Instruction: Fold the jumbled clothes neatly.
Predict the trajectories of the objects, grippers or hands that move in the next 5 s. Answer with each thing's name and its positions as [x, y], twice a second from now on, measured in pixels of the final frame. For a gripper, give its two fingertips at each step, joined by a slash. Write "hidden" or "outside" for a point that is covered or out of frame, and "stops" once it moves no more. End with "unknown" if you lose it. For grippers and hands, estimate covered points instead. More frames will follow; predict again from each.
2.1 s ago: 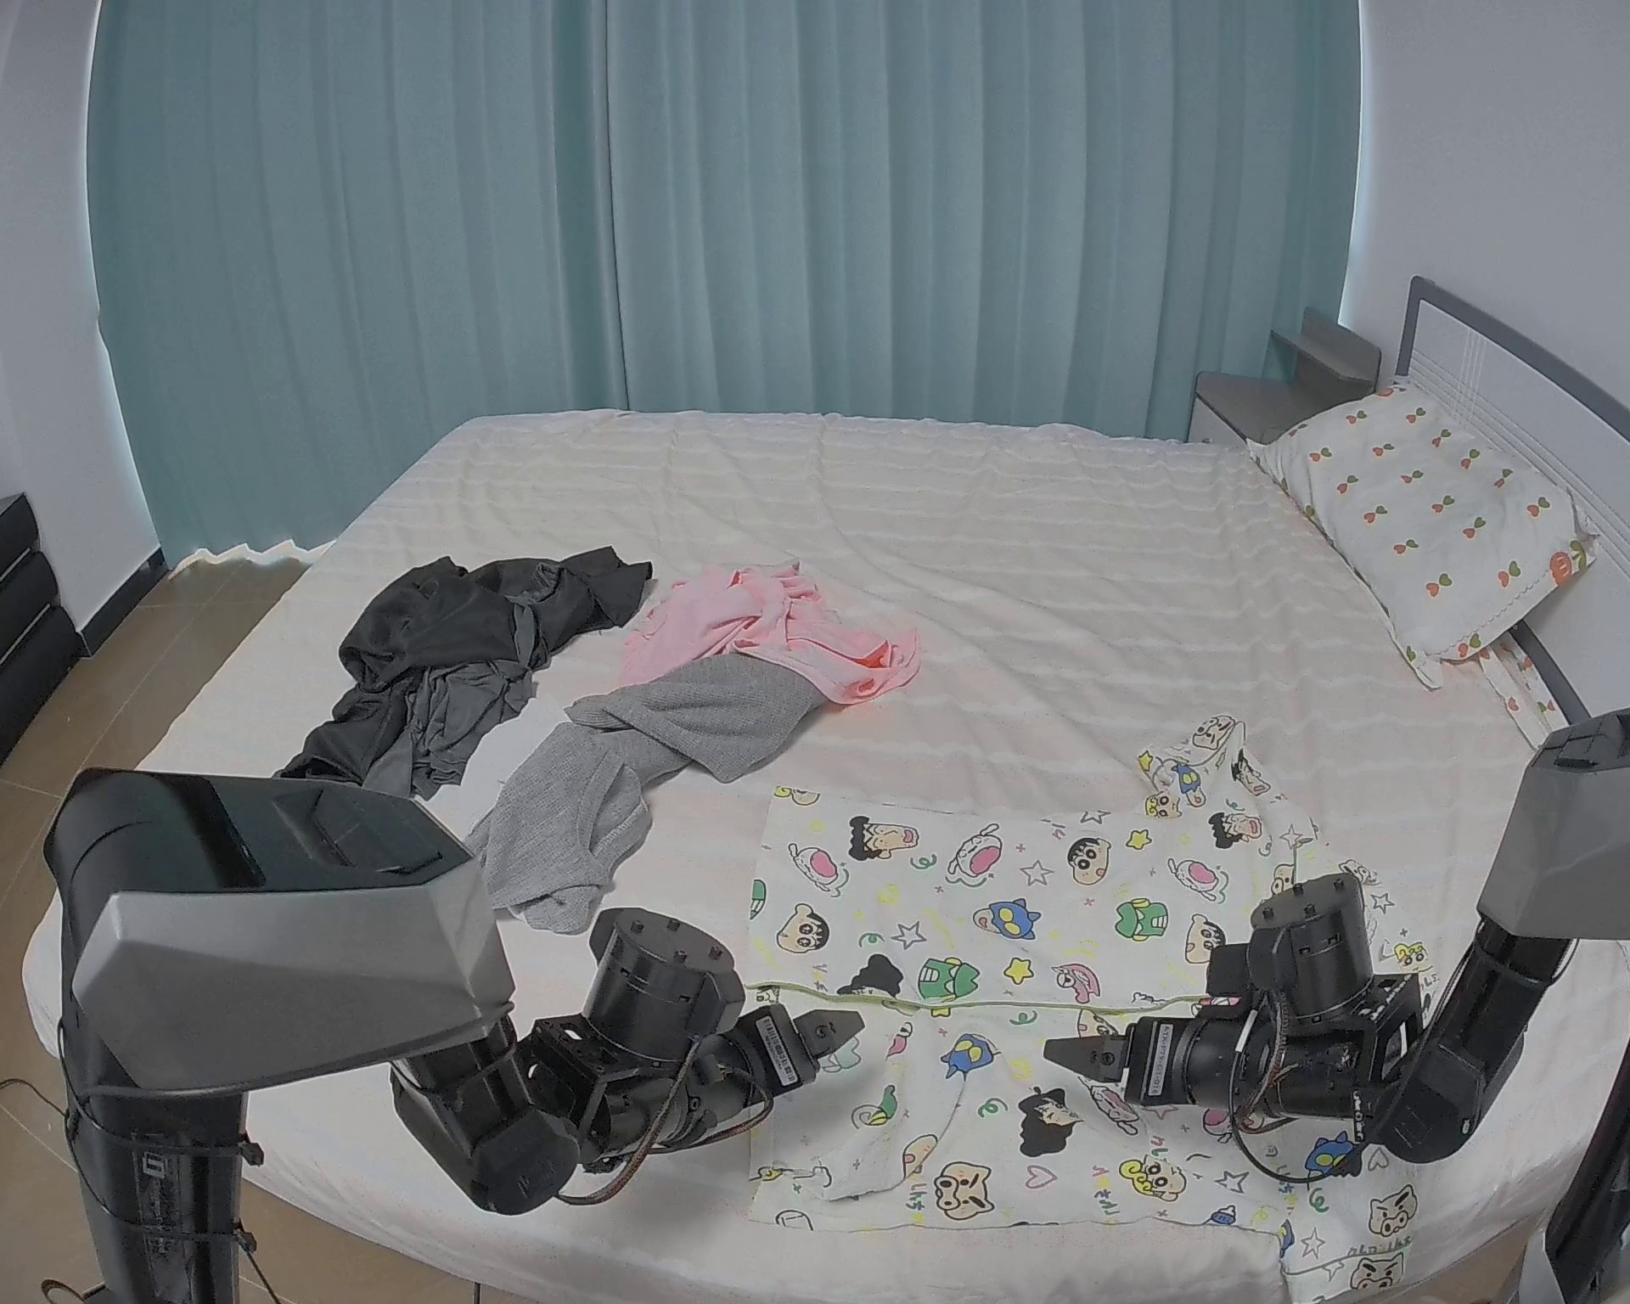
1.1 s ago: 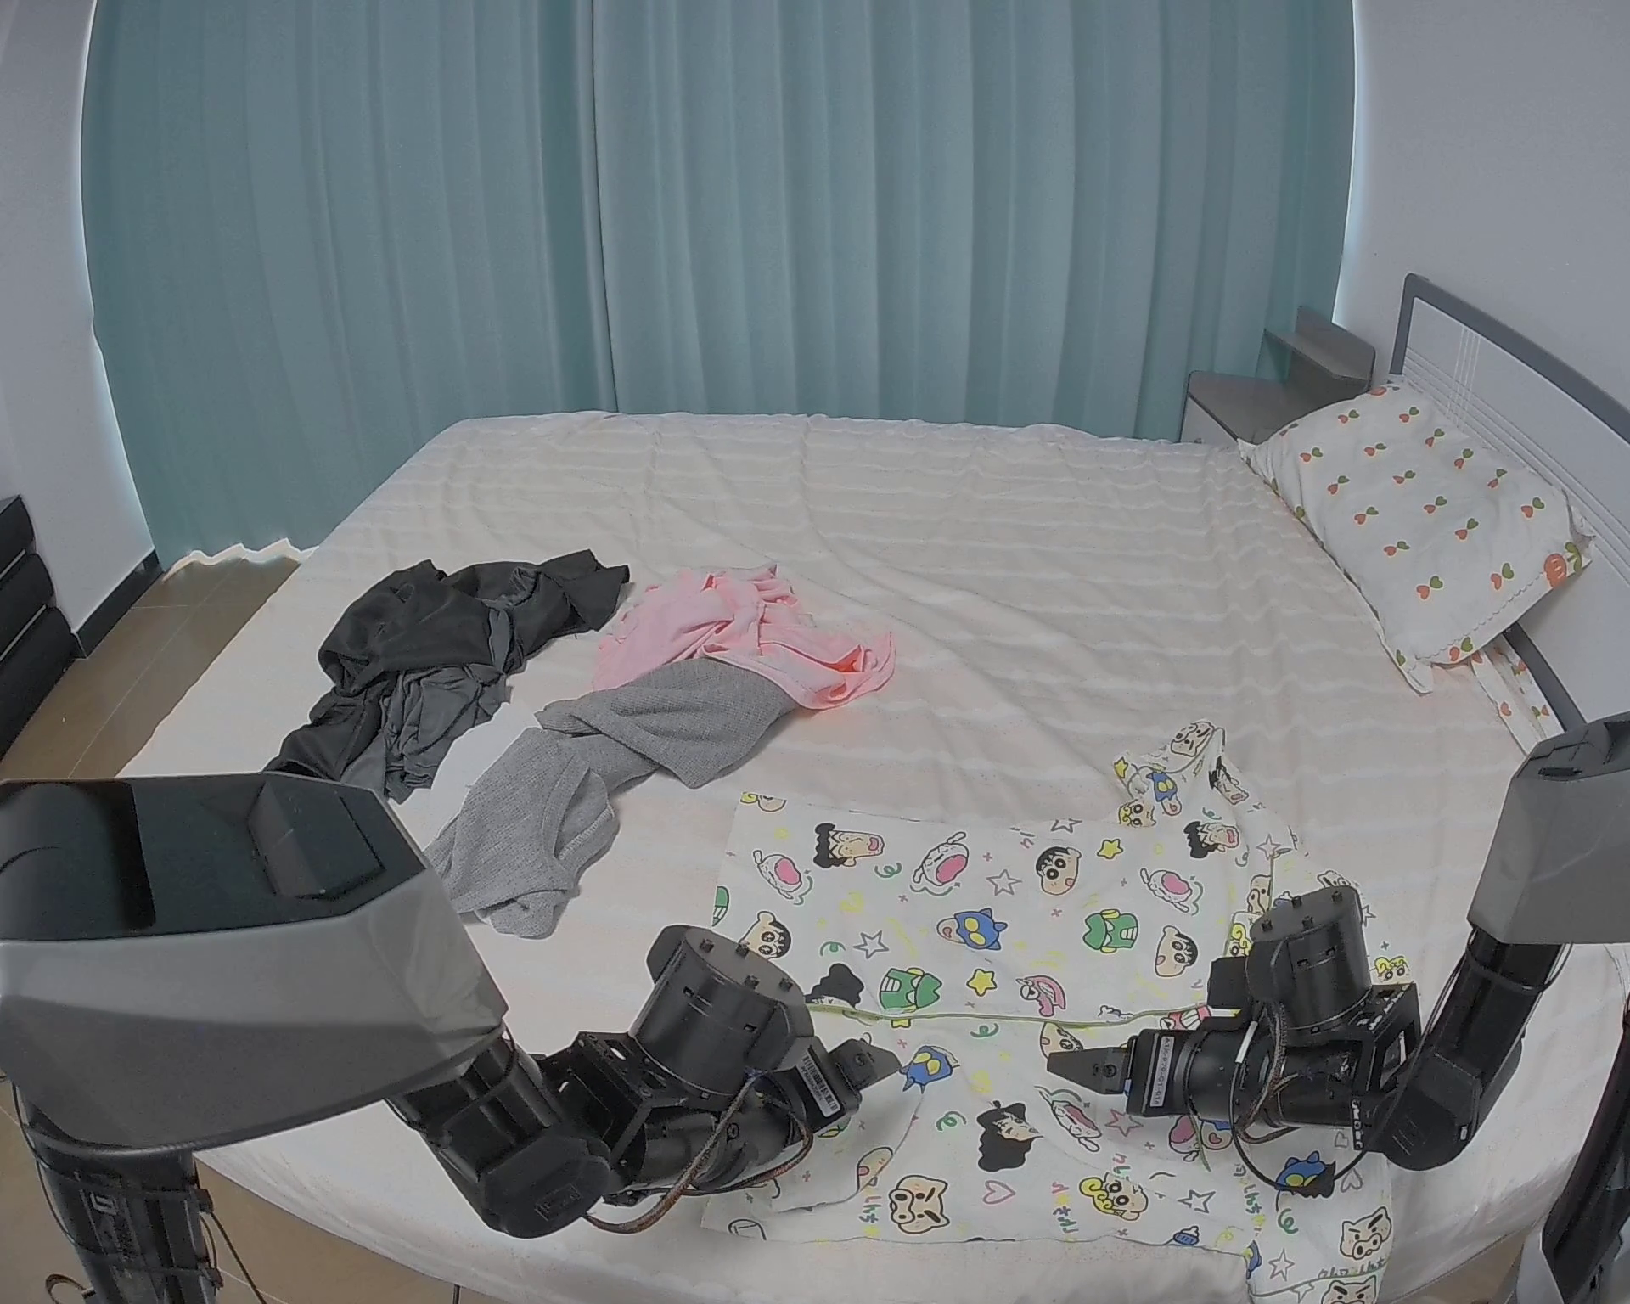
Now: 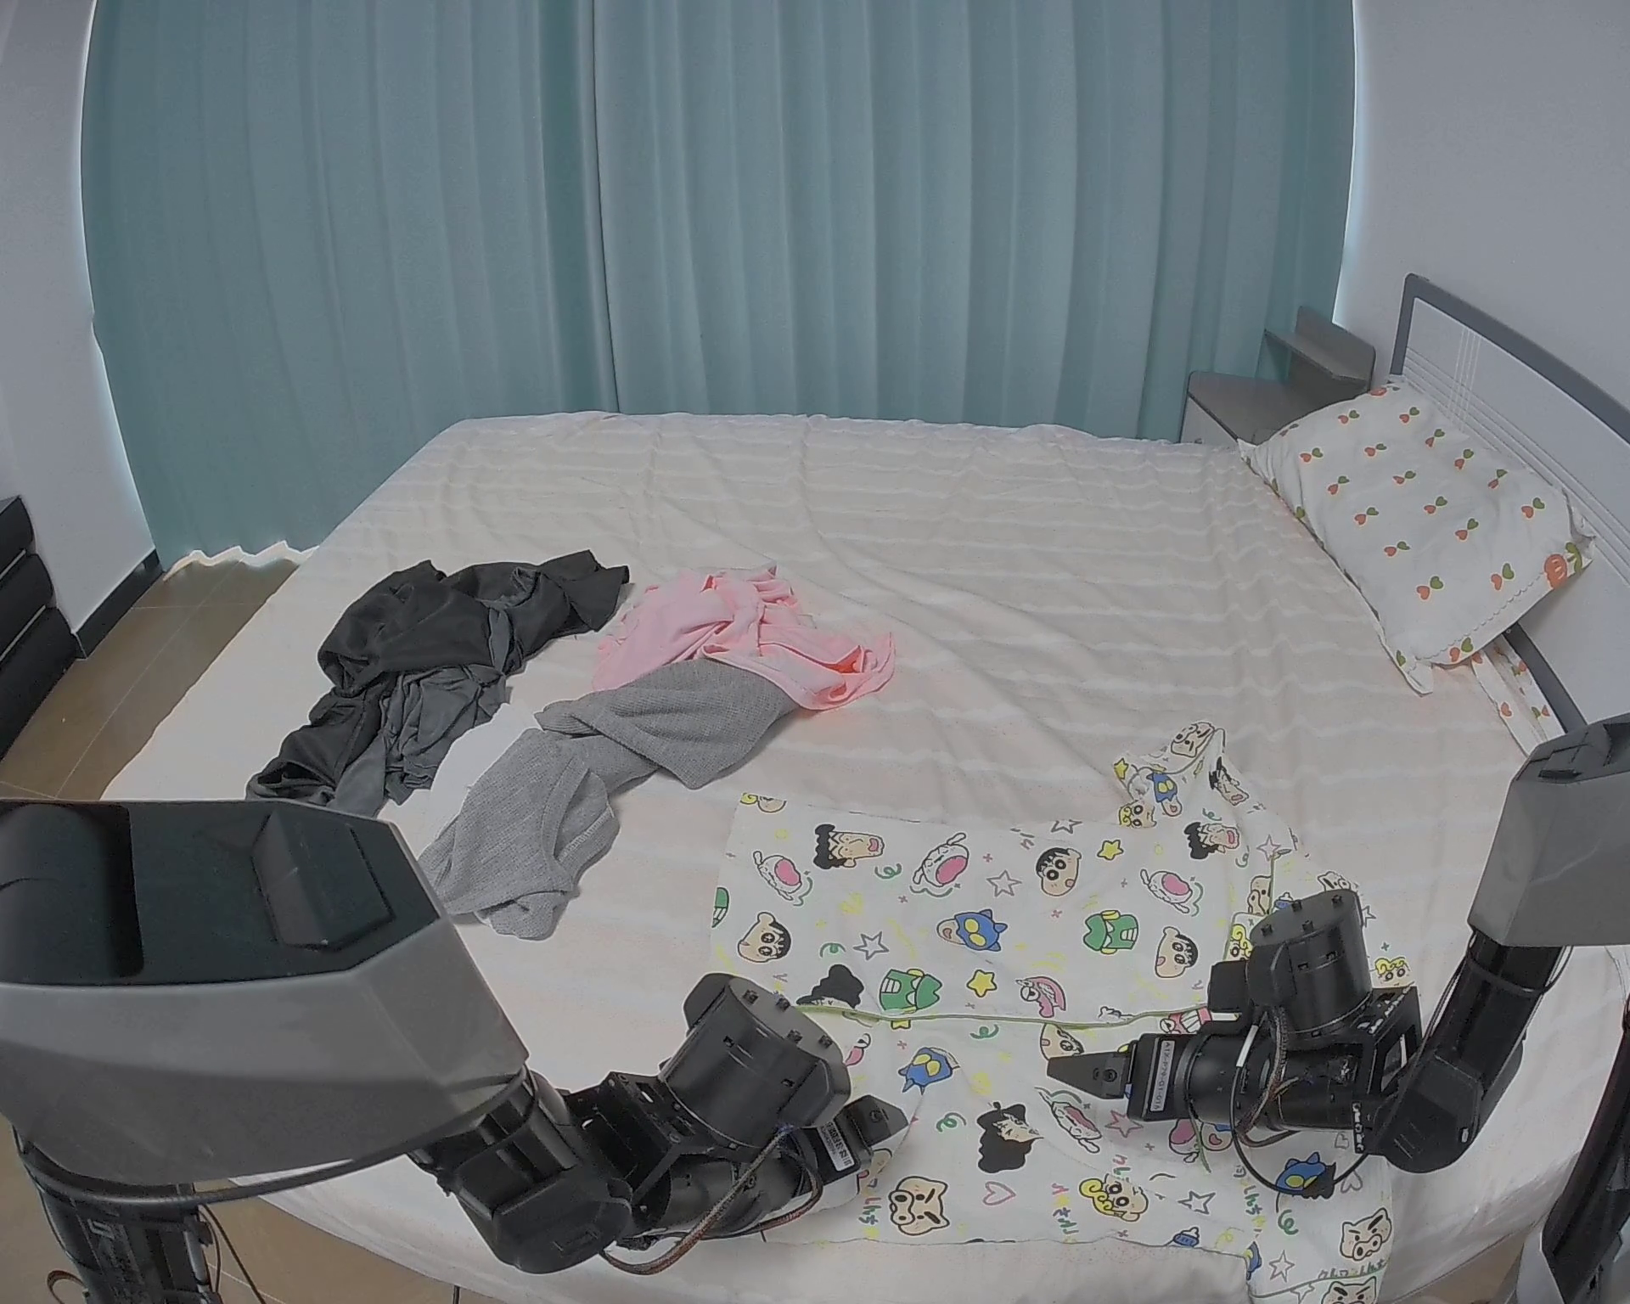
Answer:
robot's left gripper: [766, 1180]/[892, 1122] [770, 1181]/[897, 1124] [790, 1183]/[918, 1122] [847, 1136]/[853, 1132] [805, 1090]/[811, 1086] [731, 1031]/[737, 1029] [714, 1058]/[720, 1056] [709, 1091]/[714, 1089] [646, 1133]/[737, 1093] [680, 1109]/[788, 1051] [694, 1123]/[808, 1072]

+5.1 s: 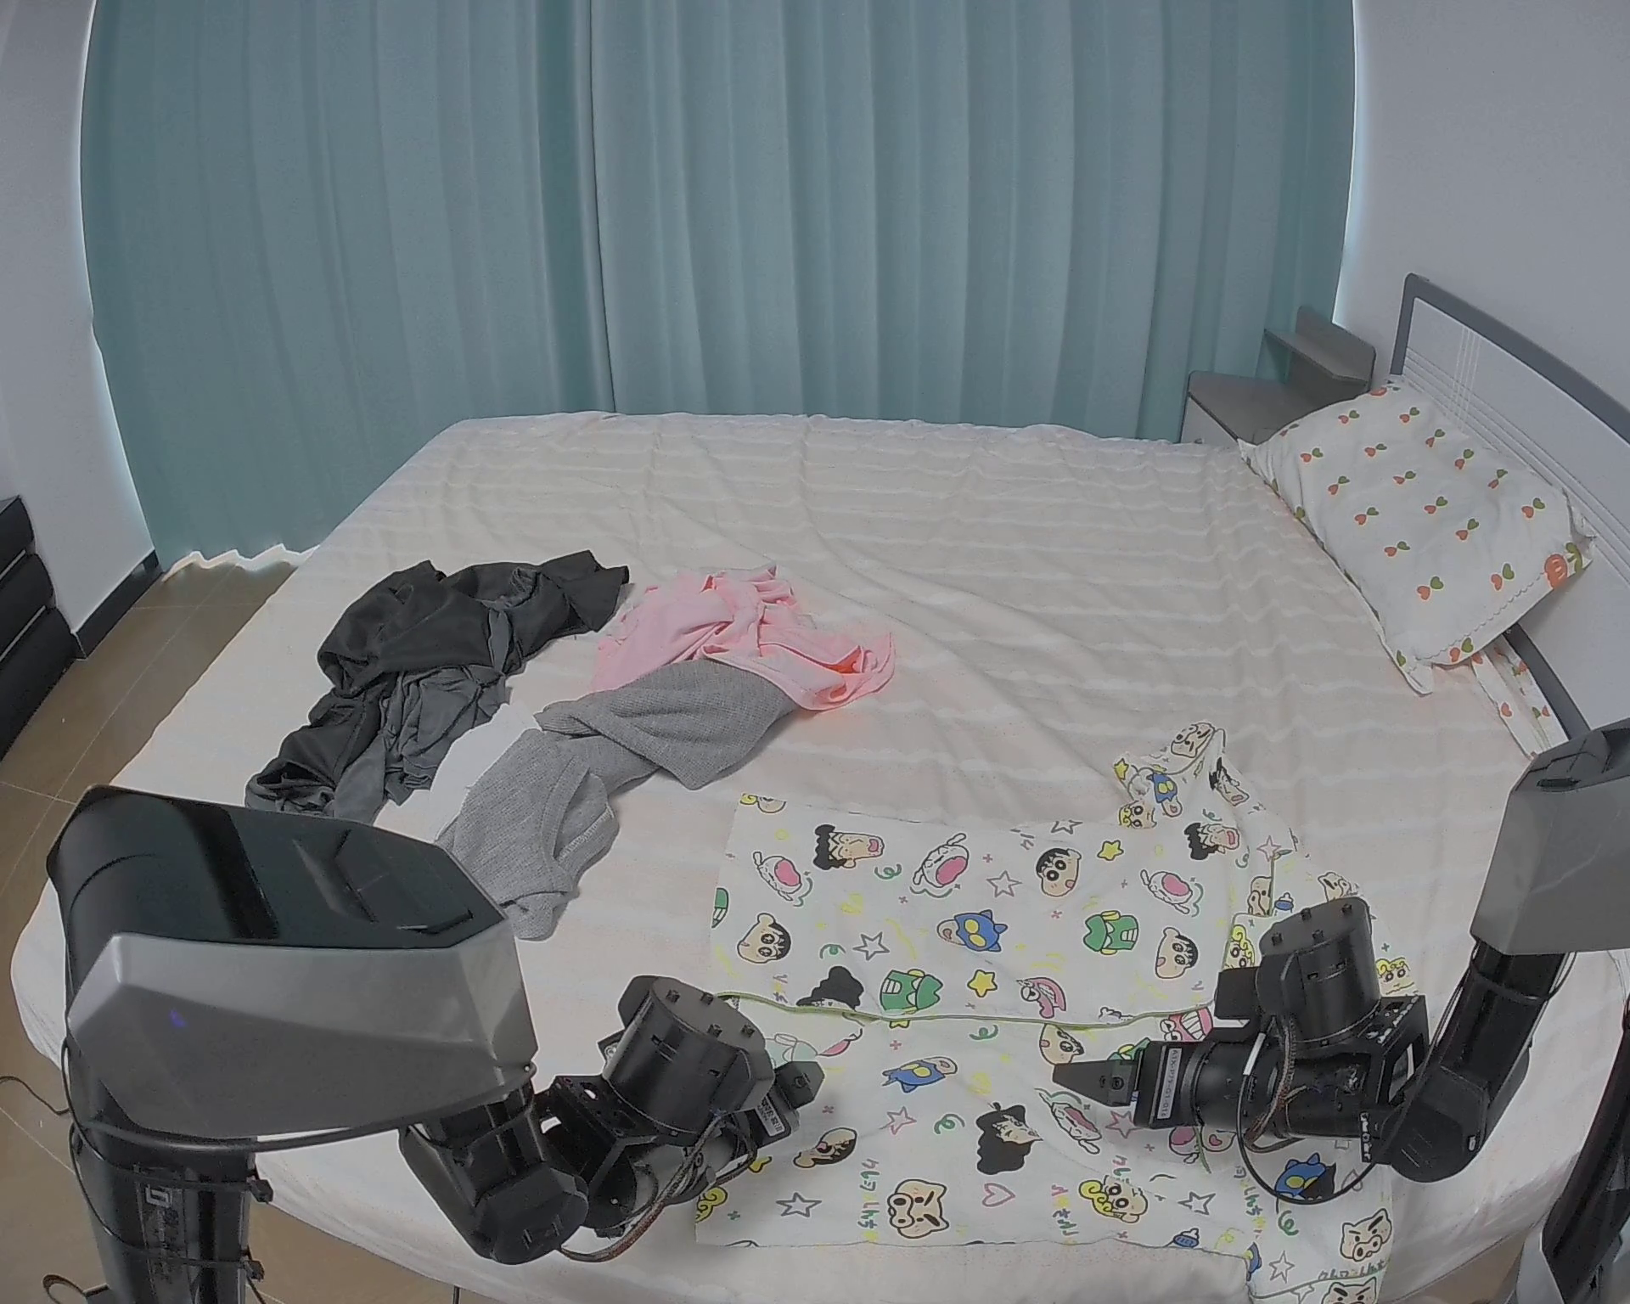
white cartoon-print pajama shirt: [1067, 1021] [1067, 1021] [1067, 1021] [1068, 1020] [1070, 1016] [1069, 1014] [1067, 1014] [1067, 1014] [1066, 1015] [1065, 1016] [1062, 989]
robot's left gripper: [694, 1124]/[808, 1073] [722, 1126]/[838, 1076] [745, 1109]/[776, 1096] [729, 1072]/[734, 1070] [736, 986]/[741, 985] [689, 1021]/[694, 1021] [696, 1006]/[700, 1006] [678, 1012]/[717, 1010] [577, 1023]/[699, 1020] [612, 1111]/[725, 1086] [639, 1152]/[753, 1128]
robot's right gripper: [1061, 1069]/[1164, 1069] [1062, 1069]/[1164, 1069] [1062, 1067]/[1165, 1068] [1062, 1067]/[1165, 1067] [1063, 1066]/[1165, 1066] [1063, 1066]/[1165, 1066] [1063, 1065]/[1166, 1065] [1065, 1070]/[1168, 1068] [1122, 1024]/[1220, 1020] [1262, 1025]/[1340, 1029] [1289, 1052]/[1364, 1054]

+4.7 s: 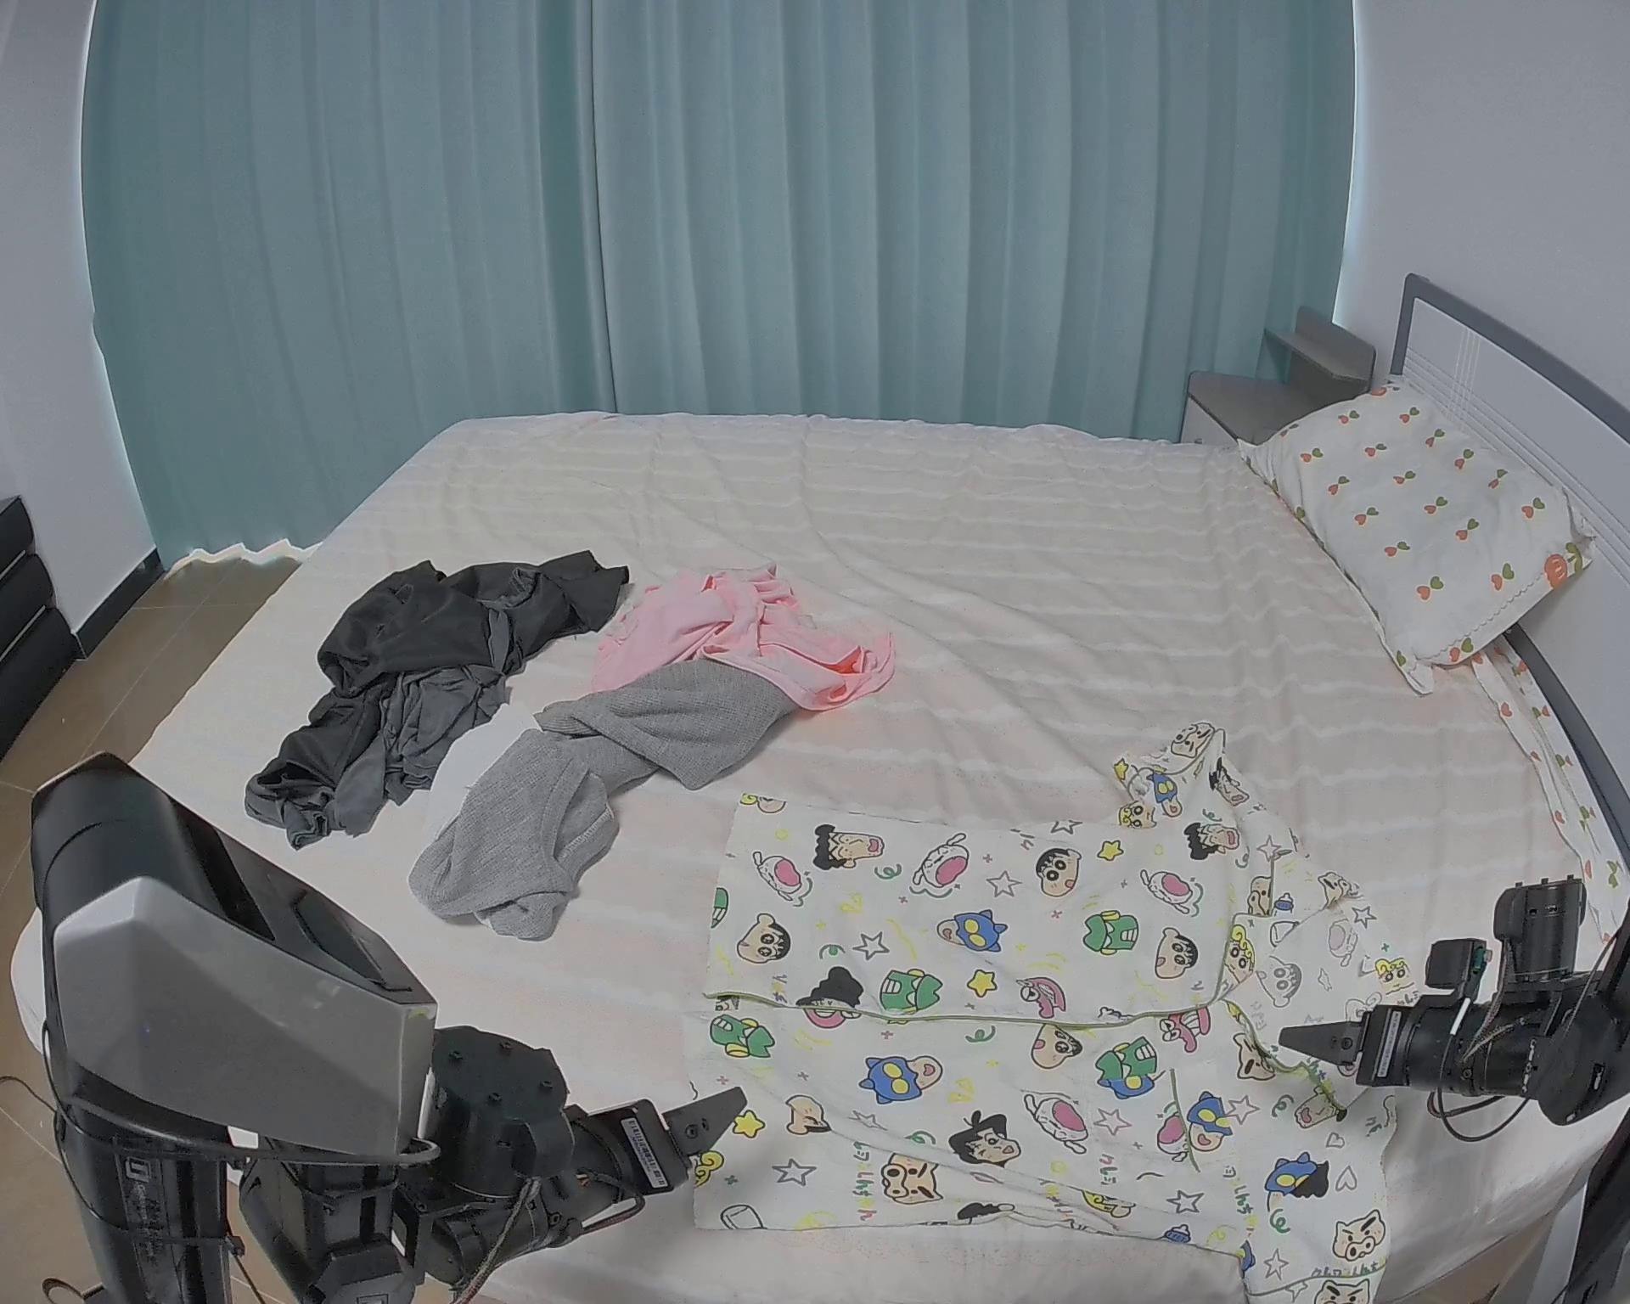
white cartoon-print pajama shirt: [1065, 1016] [1060, 971] [1057, 935] [1057, 935] [1056, 935] [1053, 939] [1049, 943] stops
robot's left gripper: [623, 1127]/[734, 1098] [645, 1167]/[761, 1148] [666, 1130]/[786, 1128] [684, 1075]/[801, 1072] [713, 1069]/[792, 1069] [723, 1086]/[727, 1086] [693, 1111]/[698, 1111] [674, 1139]/[679, 1139] [685, 1128]/[690, 1128] stops
robot's right gripper: [1286, 1039]/[1361, 1042] [1290, 1054]/[1365, 1055] [1292, 1054]/[1367, 1054] [1291, 1055]/[1366, 1055] [1291, 1056]/[1366, 1056] [1290, 1061]/[1366, 1057] [1311, 1098]/[1387, 1086] [1298, 1132]/[1374, 1111] [1282, 1155]/[1357, 1131] [1304, 1171]/[1320, 1165] [1332, 1191]/[1336, 1189]

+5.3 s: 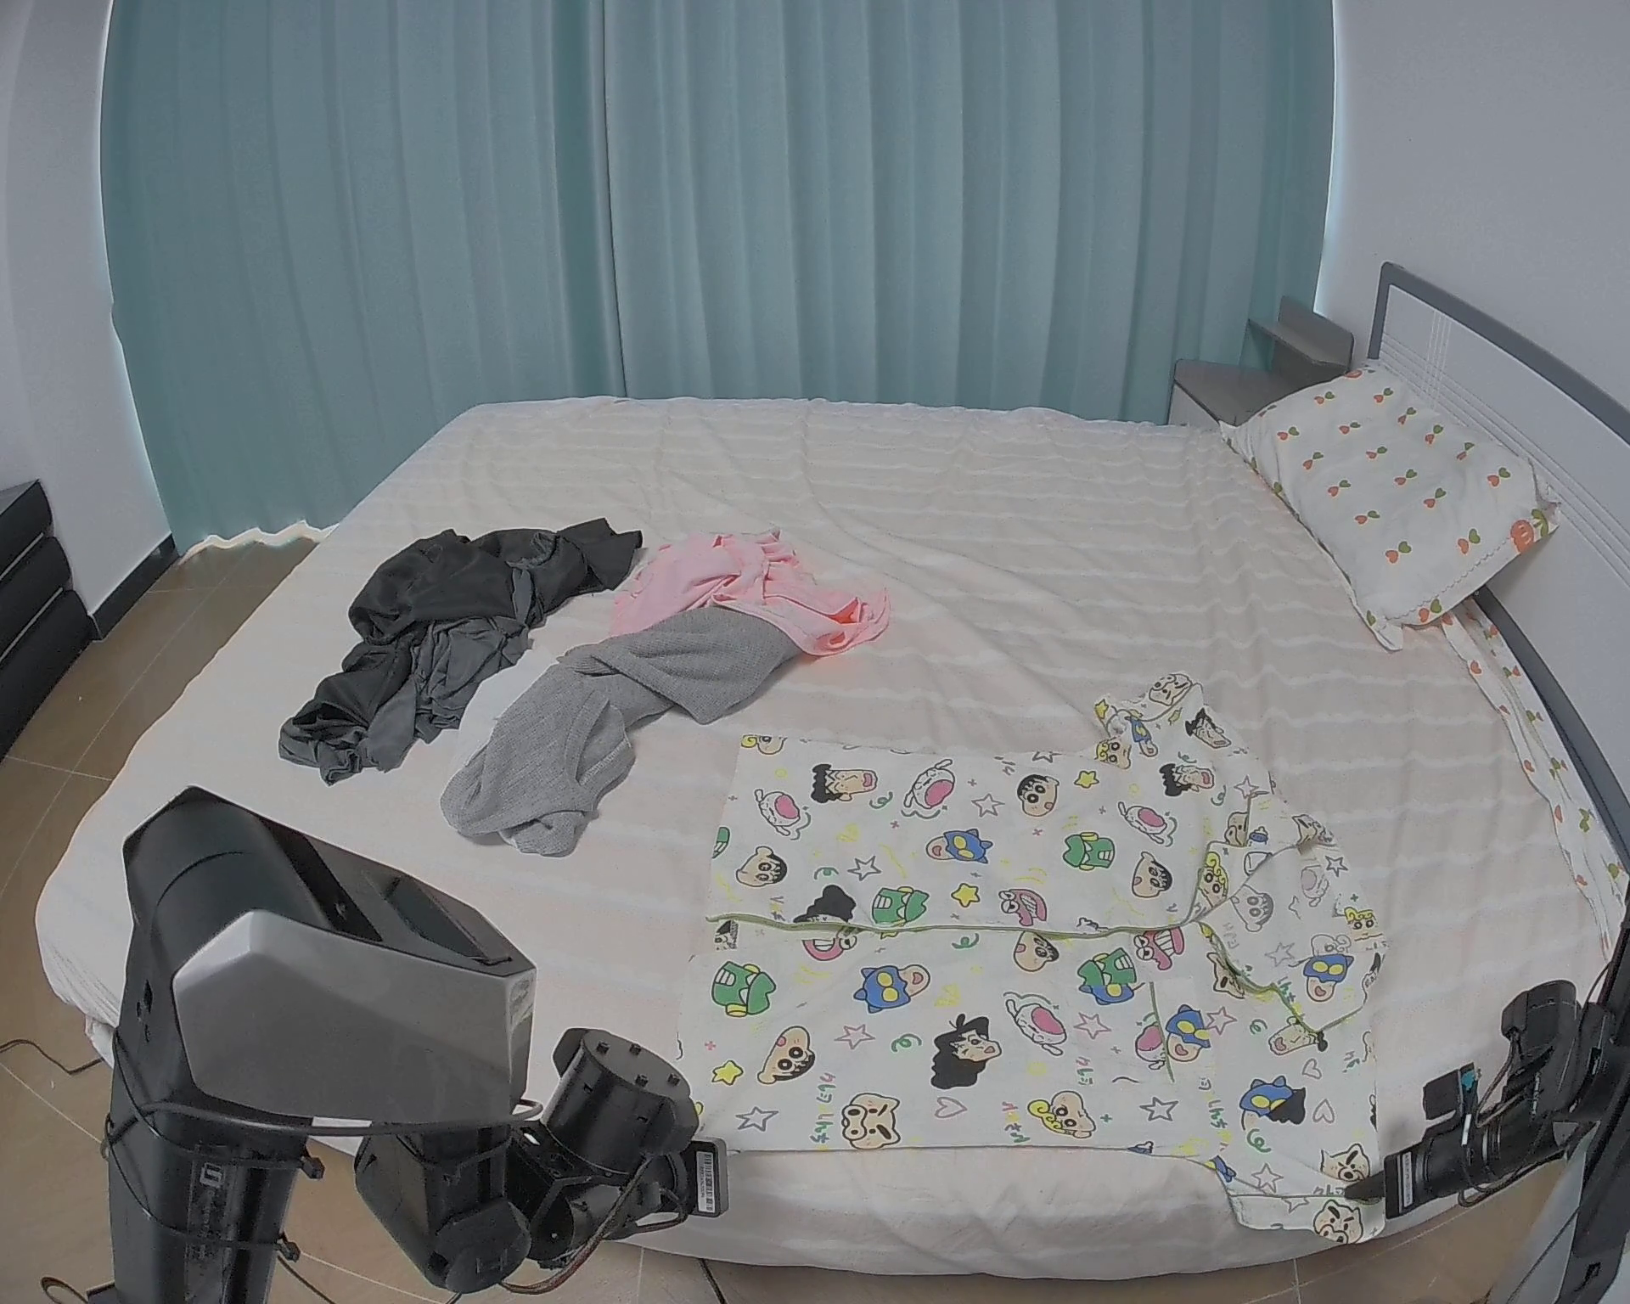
white cartoon-print pajama shirt: [1049, 953] [1052, 956] [1054, 943] [1053, 920] [1048, 898] [1047, 888] stops
robot's left gripper: [687, 1145]/[692, 1146] [682, 1157]/[687, 1158] [698, 1064]/[703, 1064] [704, 1005]/[709, 1005] [702, 947]/[707, 946] [732, 900]/[736, 898] [725, 902]/[729, 900] [718, 892]/[744, 880] [652, 885]/[748, 836] [672, 927]/[781, 903] [700, 933]/[808, 916]
robot's right gripper: [1350, 1199]/[1354, 1197] [1363, 1199]/[1367, 1197] [1362, 1120]/[1365, 1118] [1368, 1021]/[1371, 1020] [1363, 937]/[1365, 937] [1347, 886]/[1349, 887] [1337, 862]/[1340, 864] [1325, 854]/[1332, 858] [1321, 851]/[1369, 886] [1323, 881]/[1365, 938] [1305, 899]/[1347, 950]

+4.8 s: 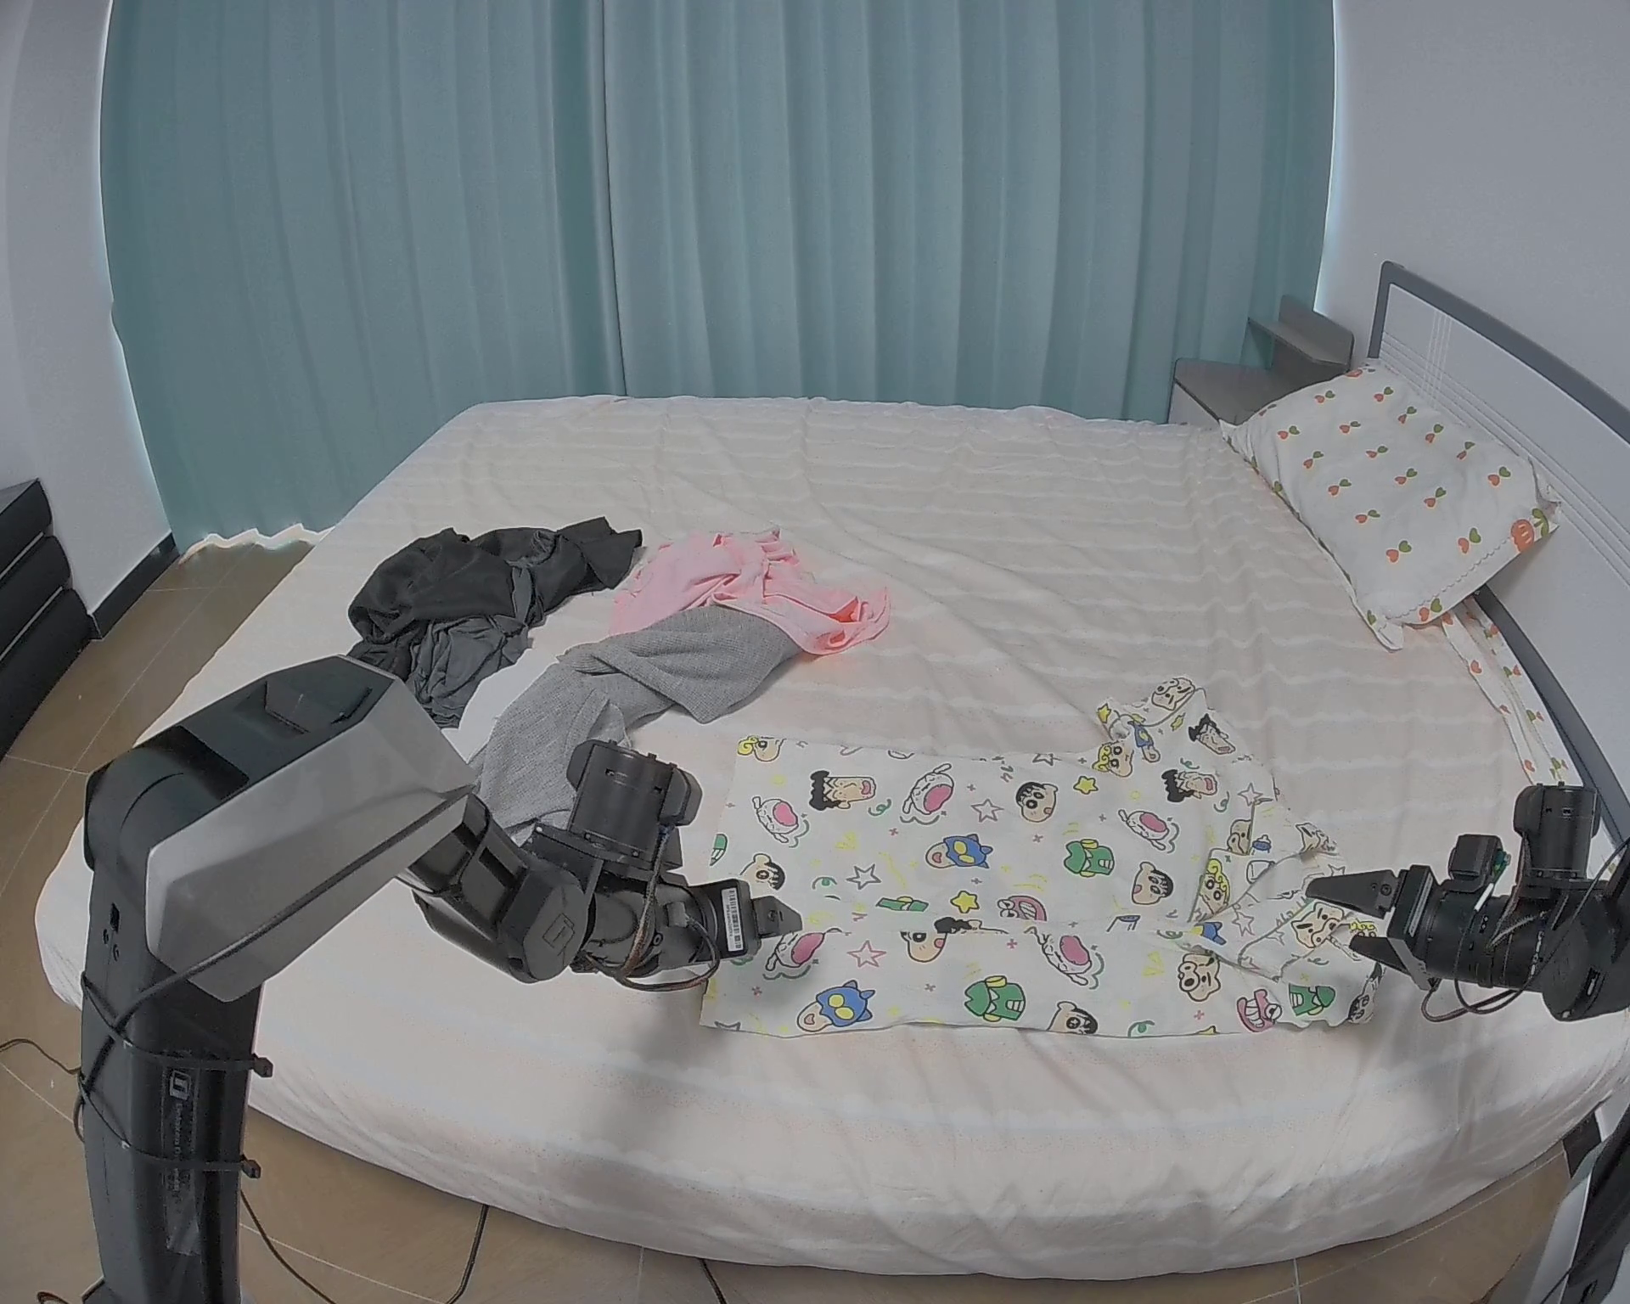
robot's left gripper: [685, 944]/[794, 927] [701, 925]/[810, 920] [683, 917]/[792, 914] [704, 917]/[812, 910] [712, 950]/[821, 945] [749, 936]/[781, 933] [750, 914]/[755, 913] [740, 908]/[745, 907] [750, 949]/[755, 948] [755, 972]/[760, 971] [739, 900]/[744, 898]

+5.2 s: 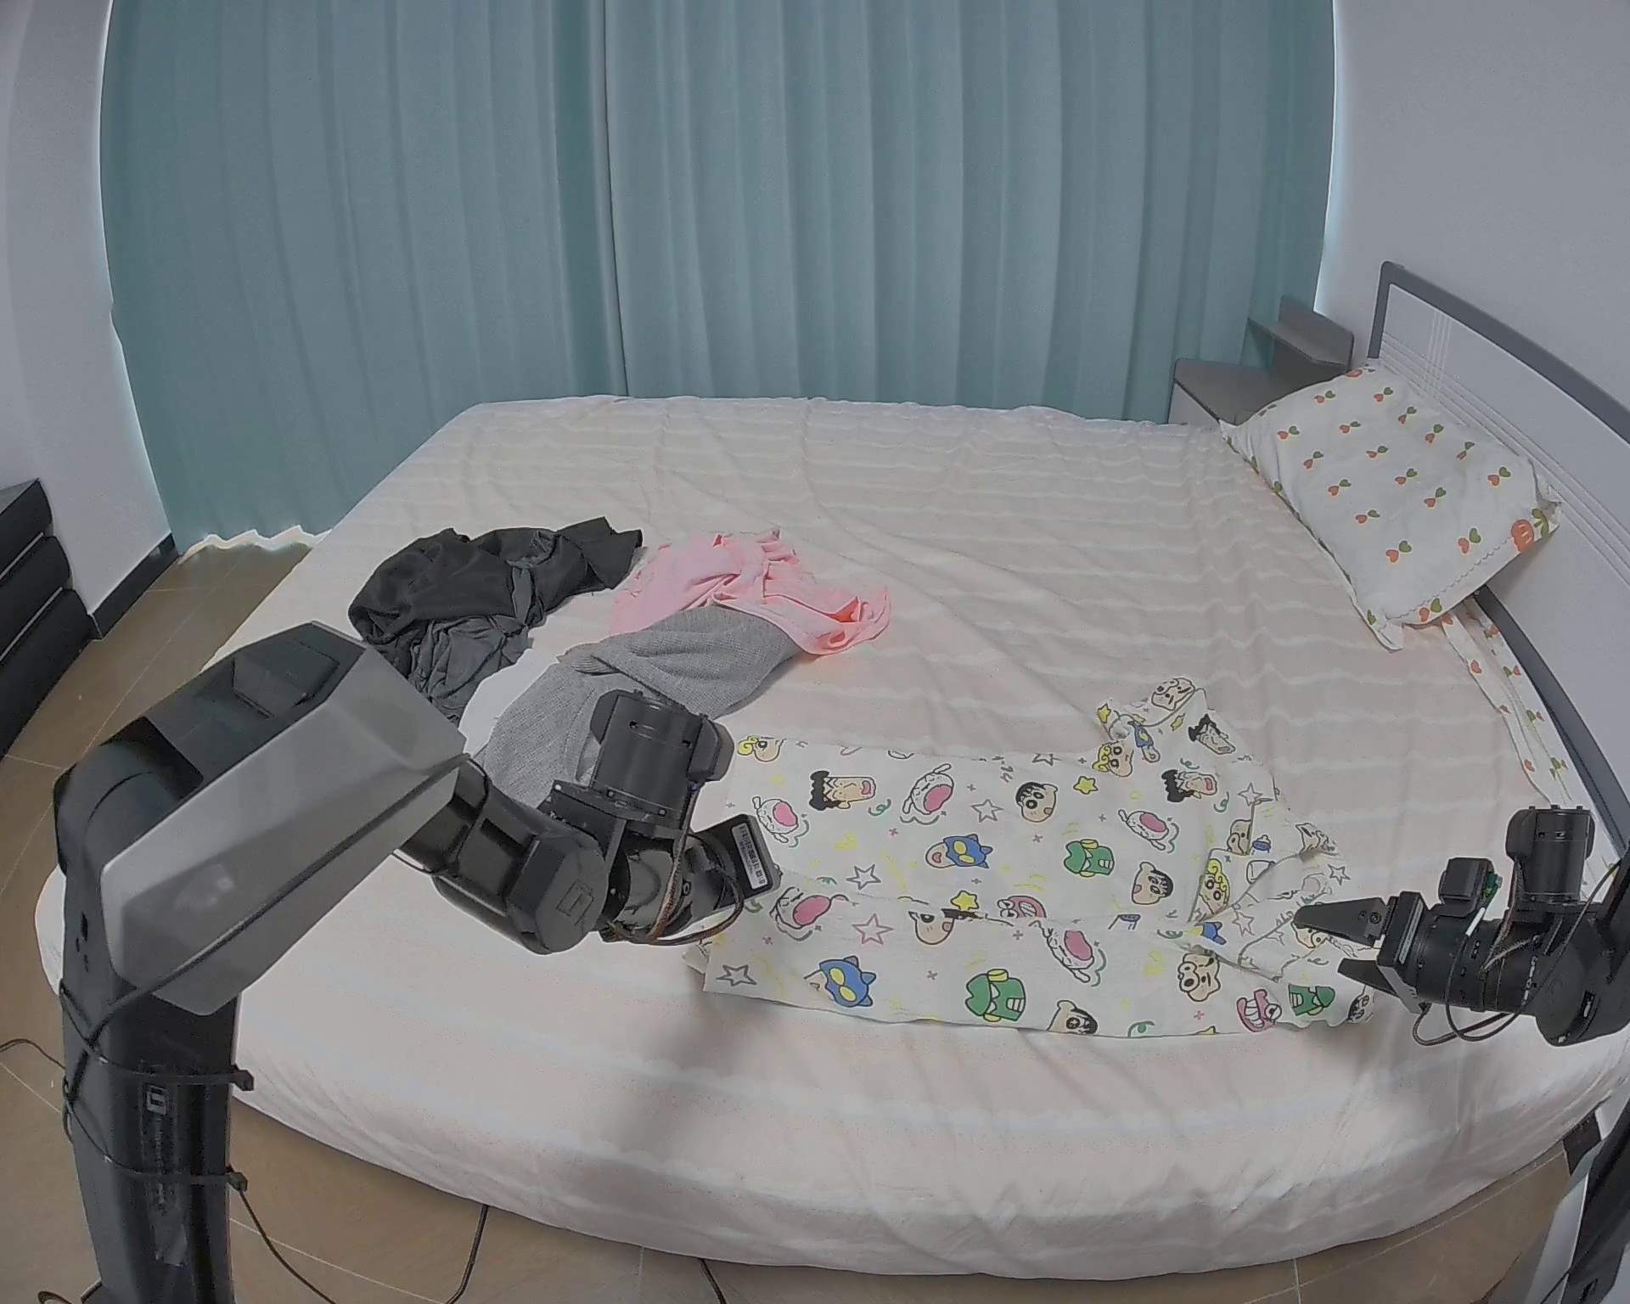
robot's left gripper: [735, 880]/[740, 878] [726, 877]/[730, 876] [665, 900]/[763, 855] [614, 950]/[718, 894] [636, 968]/[722, 886] [634, 996]/[720, 915] [637, 1004]/[722, 925] [636, 1010]/[722, 932] stops
robot's right gripper: [1300, 916]/[1343, 966] [1299, 917]/[1342, 967] [1299, 918]/[1342, 968] [1296, 915]/[1342, 967] [1276, 897]/[1326, 967] [1256, 895]/[1306, 963] [1279, 929]/[1281, 933] [1284, 939]/[1294, 952] [1262, 888]/[1310, 954] [1272, 876]/[1320, 941] [1281, 873]/[1321, 928]

